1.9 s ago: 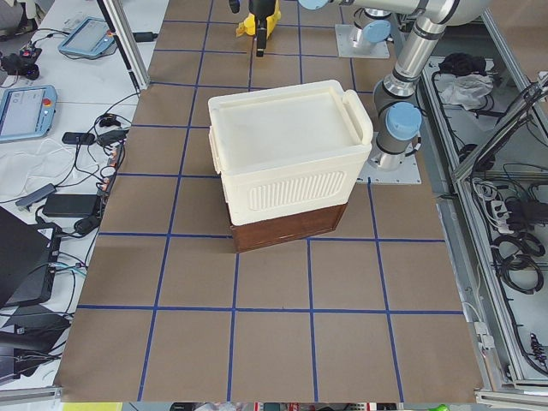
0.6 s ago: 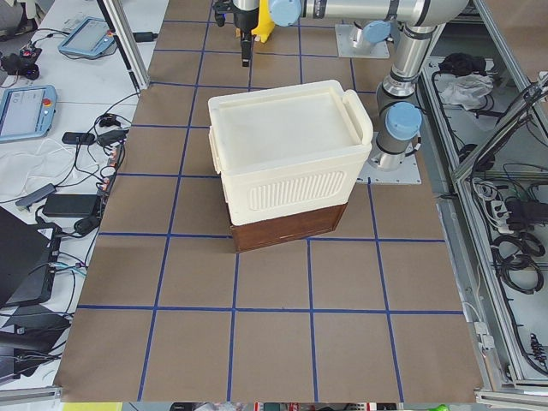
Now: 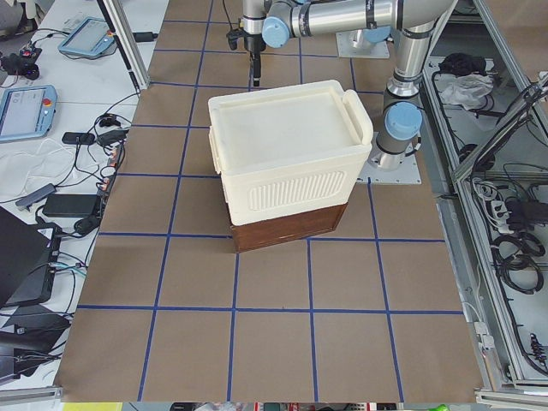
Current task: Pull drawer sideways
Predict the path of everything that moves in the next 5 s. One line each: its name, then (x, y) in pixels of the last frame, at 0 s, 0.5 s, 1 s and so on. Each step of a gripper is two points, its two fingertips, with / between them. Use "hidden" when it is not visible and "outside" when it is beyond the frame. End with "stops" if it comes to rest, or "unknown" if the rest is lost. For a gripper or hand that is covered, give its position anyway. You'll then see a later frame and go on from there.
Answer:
black two-finger gripper: (256, 86)/(256, 78) (254, 102)/(254, 94) (253, 118)/(252, 110) (251, 129)/(250, 120) (251, 134)/(249, 126) (250, 139)/(248, 131) (250, 143)/(248, 135) (250, 146)/(248, 138) stops

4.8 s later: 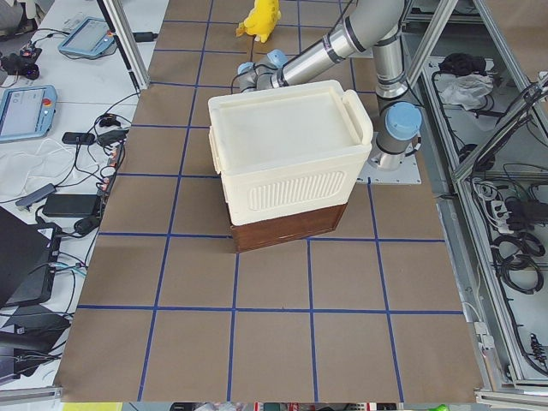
black two-finger gripper: (249, 147)/(247, 140) (249, 146)/(247, 140) (248, 145)/(247, 141) (248, 145)/(247, 141) (248, 145)/(247, 141) (248, 145)/(247, 141) (247, 144)/(246, 140) (246, 142)/(245, 139) (246, 141)/(245, 138) (246, 136)/(245, 133) (246, 132)/(245, 128)

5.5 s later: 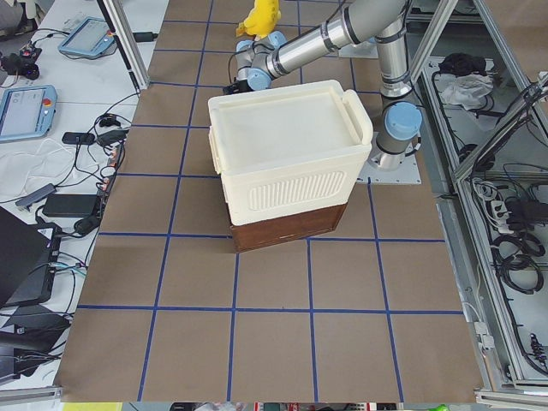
black two-finger gripper: (247, 129)/(245, 122) (246, 127)/(244, 119) (245, 119)/(243, 110) (242, 100)/(242, 91) (239, 81)/(240, 73) (245, 65)/(246, 56) (258, 49)/(258, 41) (260, 53)/(261, 45) (261, 59)/(262, 50) (260, 63)/(261, 54) (256, 65)/(257, 56)

